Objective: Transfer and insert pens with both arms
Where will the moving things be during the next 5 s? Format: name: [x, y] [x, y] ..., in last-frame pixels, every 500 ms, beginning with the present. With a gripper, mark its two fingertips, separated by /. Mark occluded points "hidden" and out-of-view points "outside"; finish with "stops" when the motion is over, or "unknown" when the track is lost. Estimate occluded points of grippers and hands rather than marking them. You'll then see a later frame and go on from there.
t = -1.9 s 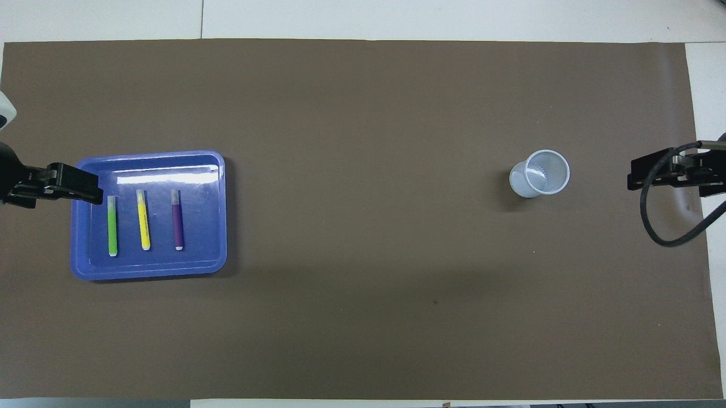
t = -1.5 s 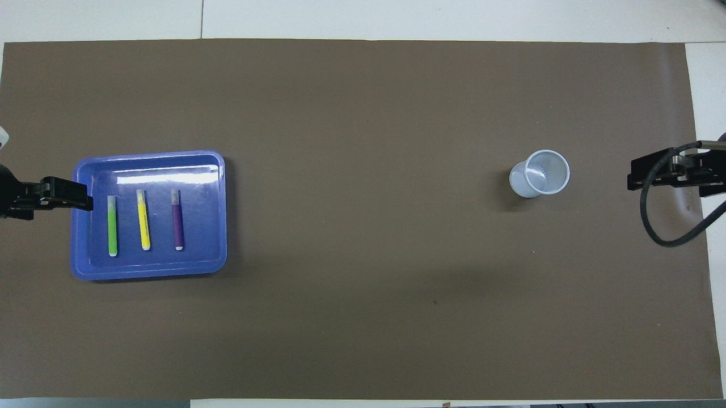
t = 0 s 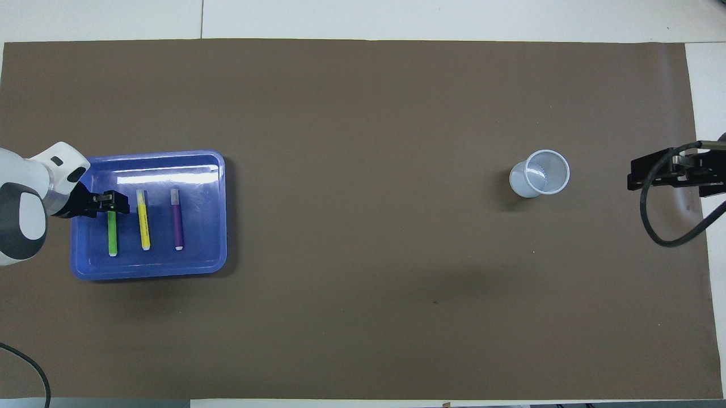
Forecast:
green pen: [112, 226] [112, 226] [113, 226] [113, 225] [107, 220] [118, 205] [167, 190] [226, 189] [293, 196] [352, 199] [373, 207]
robot's left gripper: [125, 208]/[93, 212] [124, 209]/[95, 212] [119, 211]/[105, 213] [115, 212]/[108, 212] [105, 204]/[98, 205] [103, 189]/[97, 193] [163, 171]/[158, 179] [232, 176]/[228, 186] [286, 193]/[284, 203] [344, 198]/[345, 209] [359, 205]/[360, 215]
robot's right gripper: [702, 188]/[634, 182] [702, 188]/[634, 182] [702, 188]/[634, 182] [702, 188]/[634, 182] [702, 188]/[634, 182] [703, 188]/[635, 182] [701, 189]/[633, 183] [650, 187]/[589, 183] [584, 176]/[534, 161] [477, 186]/[423, 164] [436, 186]/[380, 166]

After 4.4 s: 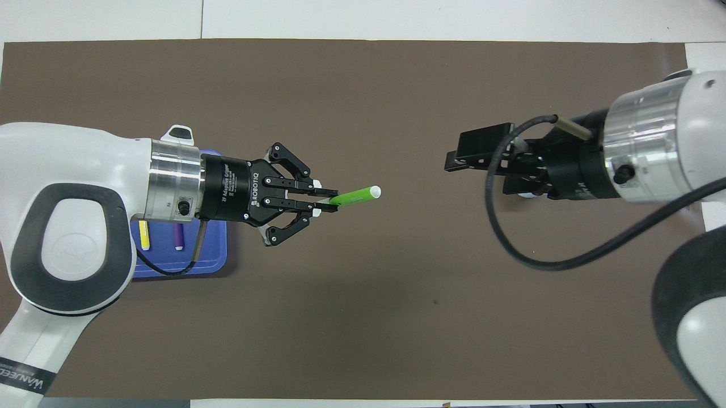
green pen: [347, 197] [367, 205] [375, 207] [377, 207] [376, 207] [377, 206] [378, 205] [446, 182] [546, 169] [582, 176] [567, 177]
robot's left gripper: [334, 194]/[334, 204] [356, 205]/[357, 215] [361, 206]/[362, 216] [363, 206]/[364, 216] [365, 203]/[366, 213] [365, 202]/[367, 212] [365, 204]/[365, 205] [365, 187]/[371, 221] [332, 161]/[345, 220] [277, 178]/[275, 232] [175, 169]/[167, 220]
robot's right gripper: [504, 184]/[451, 163] [441, 183]/[387, 163] [428, 192]/[373, 175] [413, 192]/[381, 183] [405, 201]/[377, 195] [403, 194]/[383, 189] [403, 190]/[392, 188] [451, 167]/[441, 166] [564, 157]/[554, 159] [599, 165]/[590, 167] [583, 164]/[575, 167]

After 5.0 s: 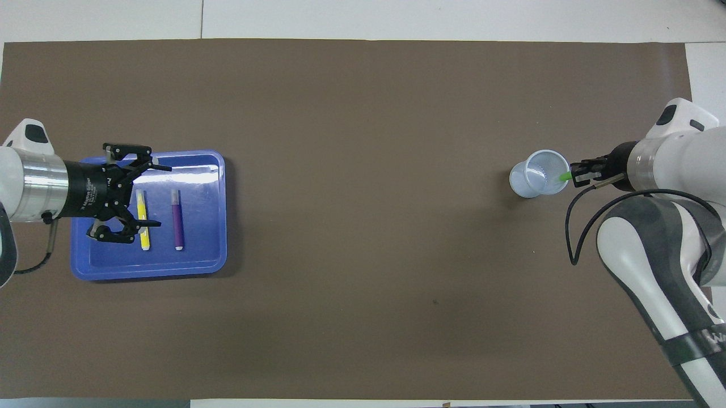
green pen: [566, 177] [556, 181] [548, 182] stops
yellow pen: [143, 220] [143, 220] [143, 220] [143, 220] [143, 220] [142, 220] [135, 218] [123, 212] [141, 202] [187, 191] [253, 191]
robot's left gripper: [168, 169]/[159, 219] [132, 180]/[104, 217] [136, 190]/[96, 205] [150, 202]/[114, 209] [152, 207]/[121, 213] [146, 212]/[134, 214] [142, 212]/[135, 213] [119, 202]/[112, 204] [129, 191]/[123, 197] [179, 185]/[176, 194] [274, 187]/[272, 198]
robot's right gripper: [583, 165]/[575, 167] [569, 169]/[561, 172] [564, 169]/[556, 172] [564, 172]/[554, 176] [584, 161]/[546, 175] [610, 137]/[563, 147] [655, 137]/[600, 139] [683, 157]/[621, 154] [671, 163]/[608, 160] [678, 160]/[614, 158] [685, 165]/[619, 163]

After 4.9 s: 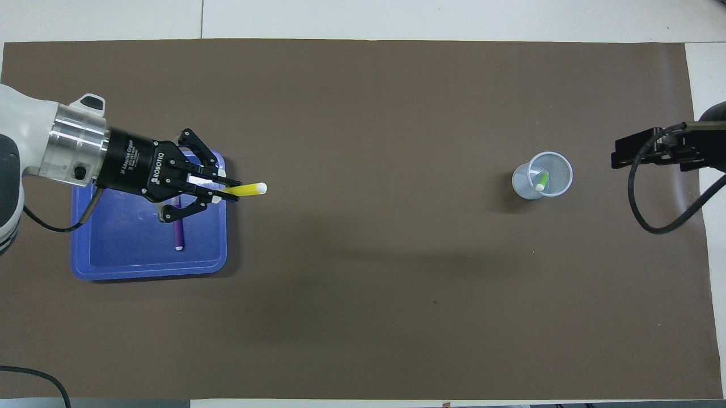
yellow pen: [235, 192] [332, 189] [377, 198] [380, 199] [382, 197] [385, 196] [385, 195] [421, 190] [487, 181] [553, 172] [579, 180]
robot's left gripper: [256, 187]/[254, 198] [329, 186]/[328, 196] [372, 196]/[372, 206] [375, 196]/[375, 207] [375, 192]/[376, 203] [378, 192]/[378, 203] [377, 191]/[378, 201] [379, 190]/[381, 201] [364, 159]/[373, 217] [347, 150]/[358, 211] [309, 157]/[309, 214]
robot's right gripper: [684, 163]/[619, 161] [696, 170]/[628, 167] [614, 180]/[554, 175] [503, 187]/[445, 175] [448, 184]/[391, 172] [432, 188]/[379, 178] [409, 186]/[391, 183] [406, 185]/[395, 183] [483, 161]/[473, 160] [569, 164]/[560, 165] [599, 173]/[590, 175]

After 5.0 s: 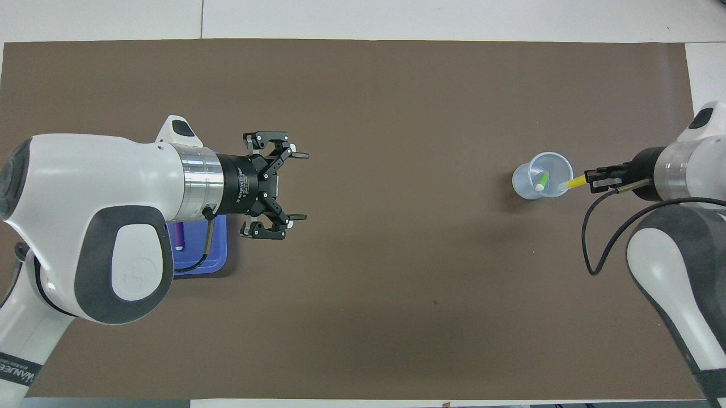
yellow pen: [581, 180] [567, 184] [553, 189] [544, 188] stops
purple pen: [177, 220] [177, 220] [177, 220] [177, 220] [177, 220] [177, 220] [177, 220] [176, 220] [172, 219] [187, 200] [203, 179]
robot's left gripper: [304, 156]/[303, 212] [224, 152]/[209, 201] [168, 176]/[140, 212] [153, 194]/[113, 213] [179, 195]/[140, 206] [191, 204]/[154, 208] [190, 207]/[158, 210] [180, 210]/[170, 210] [175, 209]/[168, 210] [160, 188]/[153, 191] [194, 166]/[189, 175]
robot's right gripper: [598, 173]/[589, 175] [586, 176]/[578, 178] [601, 173]/[566, 182] [624, 157]/[577, 166] [679, 156]/[621, 156] [701, 162]/[637, 156] [687, 164]/[623, 158] [678, 165]/[615, 159] [678, 169]/[614, 163] [677, 169]/[613, 164] [630, 175]/[575, 167]

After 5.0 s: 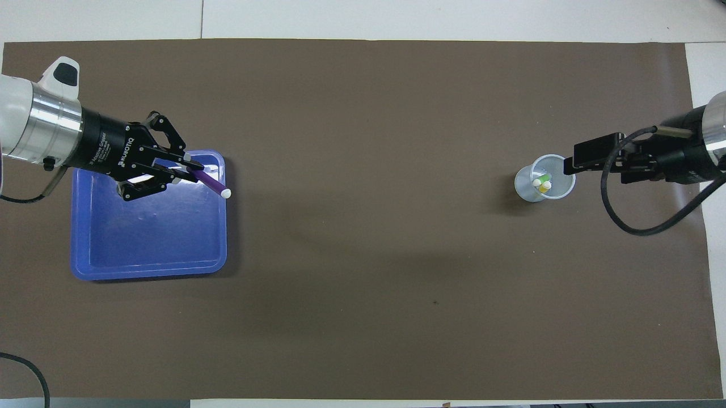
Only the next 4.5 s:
purple pen: [204, 178] [282, 190] [359, 207] [373, 197] [371, 192] [381, 186] [408, 180] [477, 168] [552, 164] [564, 175]
robot's left gripper: [198, 166]/[194, 175] [277, 186]/[274, 197] [357, 204]/[357, 215] [360, 192]/[362, 203] [359, 188]/[361, 199] [362, 187]/[364, 198] [362, 180]/[366, 199] [349, 158]/[362, 216] [330, 148]/[344, 205] [253, 111]/[275, 163]
robot's right gripper: [623, 175]/[569, 167] [510, 155]/[467, 131] [430, 156]/[388, 124] [421, 183]/[373, 165] [421, 184]/[375, 170] [395, 176]/[386, 173] [405, 172]/[395, 171] [493, 150]/[484, 151] [586, 141]/[577, 144] [582, 161]/[574, 165]

